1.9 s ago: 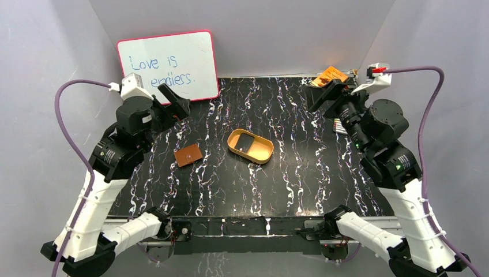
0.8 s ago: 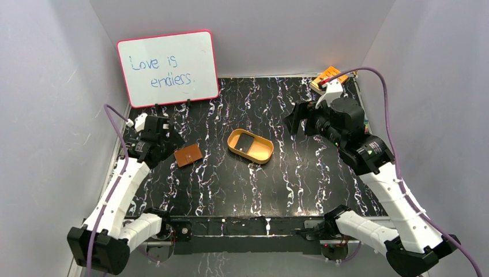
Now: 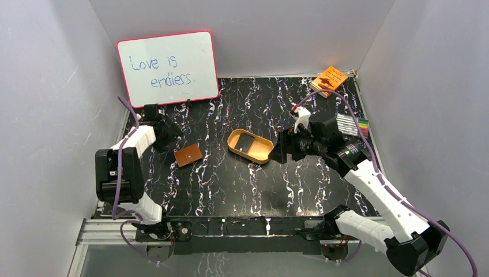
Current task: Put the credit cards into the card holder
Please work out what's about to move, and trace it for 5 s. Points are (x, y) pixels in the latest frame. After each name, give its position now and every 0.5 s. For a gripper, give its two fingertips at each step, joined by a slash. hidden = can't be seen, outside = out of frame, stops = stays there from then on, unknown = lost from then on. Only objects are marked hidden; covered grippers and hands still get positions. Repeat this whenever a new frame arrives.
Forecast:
brown leather card holder: (188, 155) (190, 156) (198, 160) (199, 160) (199, 160) (198, 160) (198, 160) (217, 172) (240, 186) (246, 190) (246, 190)
robot's left gripper: (168, 148)/(181, 137) (178, 155)/(186, 147) (191, 172)/(198, 165) (179, 157)/(190, 146) (183, 158)/(193, 148) (185, 166)/(194, 156) (188, 170)/(195, 162) (200, 181)/(207, 175) (210, 188)/(219, 182) (209, 186)/(226, 178) (207, 173)/(225, 167)
robot's right gripper: (268, 155)/(283, 151) (254, 173)/(265, 167) (239, 180)/(250, 176) (224, 171)/(236, 169) (213, 165)/(225, 164) (207, 164)/(217, 165) (205, 166)/(207, 167) (226, 180)/(226, 180) (255, 195)/(255, 195) (255, 192)/(265, 191) (254, 173)/(274, 167)

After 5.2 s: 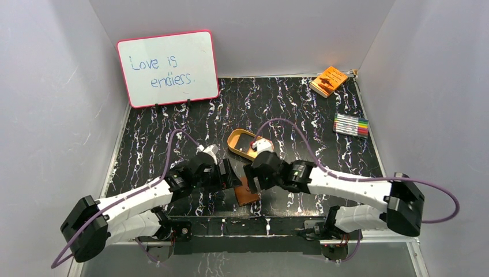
robot's left gripper: (225, 187)/(241, 183) (234, 186)/(240, 182) (239, 183)/(241, 182) (241, 184)/(242, 183) (240, 184)/(241, 184) (241, 185)/(242, 184) (243, 184)/(244, 184) (243, 185)/(244, 184) (237, 186)/(242, 183) stops
robot's right gripper: (249, 184)/(267, 176) (248, 190)/(257, 186) (247, 191)/(255, 188) (246, 189)/(255, 186) (248, 188)/(254, 186) (252, 186)/(252, 186) (254, 186)/(254, 186) (261, 183)/(261, 183) (260, 178)/(260, 178) (251, 179)/(251, 179) (256, 182)/(256, 182)

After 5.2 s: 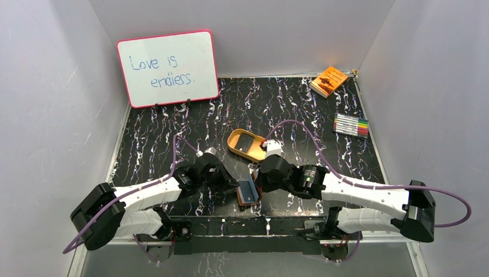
robot's left gripper: (237, 185)/(239, 184) (235, 187)/(236, 186) (232, 185)/(233, 185) (231, 186)/(232, 185) (227, 191)/(228, 191) (228, 193)/(229, 193) (222, 191)/(226, 190) (218, 189)/(229, 185) (210, 181)/(223, 177) (200, 179)/(214, 173) (215, 177)/(228, 172)
robot's right gripper: (256, 182)/(256, 182) (271, 189)/(271, 189) (268, 191)/(282, 189) (248, 186)/(260, 183) (247, 188)/(254, 187) (261, 198)/(267, 197) (264, 198)/(273, 197) (267, 194)/(280, 193) (258, 170)/(272, 169) (252, 140)/(265, 145) (247, 143)/(259, 148)

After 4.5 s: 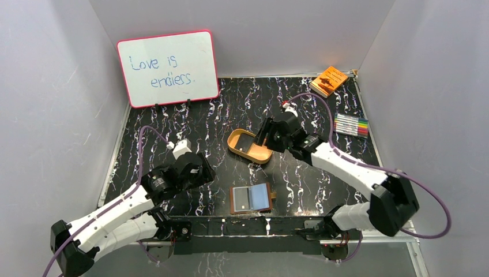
black credit card: (245, 142) (245, 142) (245, 142) (245, 142) (245, 142) (246, 142) (249, 144) (250, 144) (251, 139) (253, 134) (264, 153)
robot's left gripper: (200, 178)/(215, 173) (212, 177)/(225, 171) (218, 180)/(231, 176) (219, 181)/(231, 176) (219, 182)/(231, 176) (219, 182)/(231, 177) (219, 182)/(231, 177) (219, 182)/(231, 177) (218, 182)/(231, 177) (213, 176)/(225, 170) (206, 174)/(219, 168)
robot's right gripper: (254, 140)/(267, 144) (247, 143)/(260, 149) (247, 143)/(257, 148) (248, 143)/(254, 145) (250, 144)/(257, 148) (249, 145)/(254, 147) (252, 147)/(254, 148) (256, 147)/(256, 147) (256, 145)/(256, 145) (255, 129)/(255, 129) (262, 142)/(262, 142)

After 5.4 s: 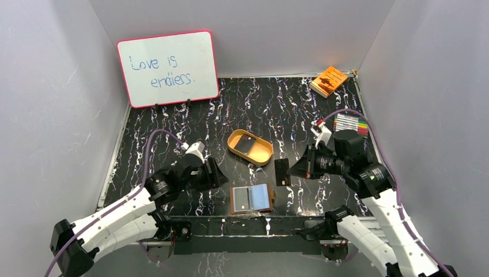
black credit card: (282, 172) (284, 167) (264, 176) (265, 185) (269, 199) (273, 203) (274, 204) stops
robot's left gripper: (215, 183)/(228, 180) (222, 179)/(235, 177) (224, 176)/(238, 174) (227, 181)/(240, 180) (245, 190)/(259, 190) (248, 190)/(261, 190) (244, 189)/(258, 188) (242, 188)/(255, 187) stops
robot's right gripper: (287, 171)/(287, 171) (289, 166)/(289, 166) (267, 176)/(267, 176) (269, 188)/(269, 188) (275, 200)/(275, 200) (278, 204)/(278, 204) stops

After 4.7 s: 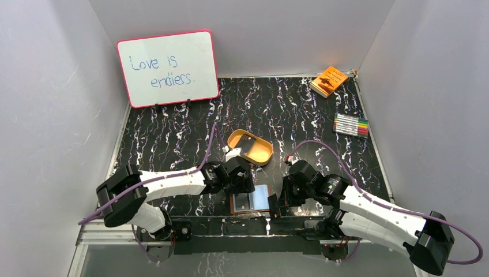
black credit card: (274, 207) (271, 207) (275, 207) (274, 205) (272, 204) (273, 206) (271, 205) (267, 204) (261, 202) (256, 202) (254, 200)
robot's left gripper: (240, 190)/(254, 189) (240, 190)/(254, 189) (241, 190)/(254, 189) (241, 190)/(254, 189) (241, 190)/(254, 189) (241, 190)/(254, 189) (241, 190)/(254, 189) (241, 190)/(255, 189) (237, 190)/(251, 189) (231, 186)/(247, 184) (227, 188)/(242, 186)
robot's right gripper: (277, 205)/(277, 205) (274, 205)/(274, 205) (279, 206)/(279, 206) (281, 203)/(281, 203) (274, 198)/(274, 198) (277, 203)/(277, 203) (276, 205)/(276, 205) (272, 203)/(272, 203) (267, 203)/(267, 203) (262, 200)/(262, 200) (258, 200)/(258, 200)

